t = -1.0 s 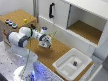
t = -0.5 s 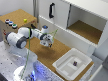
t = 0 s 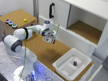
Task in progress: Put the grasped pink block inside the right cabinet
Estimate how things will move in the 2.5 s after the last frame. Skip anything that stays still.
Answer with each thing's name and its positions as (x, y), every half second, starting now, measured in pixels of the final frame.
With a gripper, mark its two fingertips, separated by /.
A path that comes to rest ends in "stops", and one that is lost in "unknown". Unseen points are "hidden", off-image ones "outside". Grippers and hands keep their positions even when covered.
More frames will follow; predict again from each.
pink block: hidden (58, 39) (65, 36) (73, 33) (78, 32) (79, 32)
gripper: (52, 40)/(50, 39) (58, 38)/(56, 38) (68, 38)/(66, 37) (76, 33)/(74, 32) (80, 31)/(77, 30) (81, 31)/(78, 30)

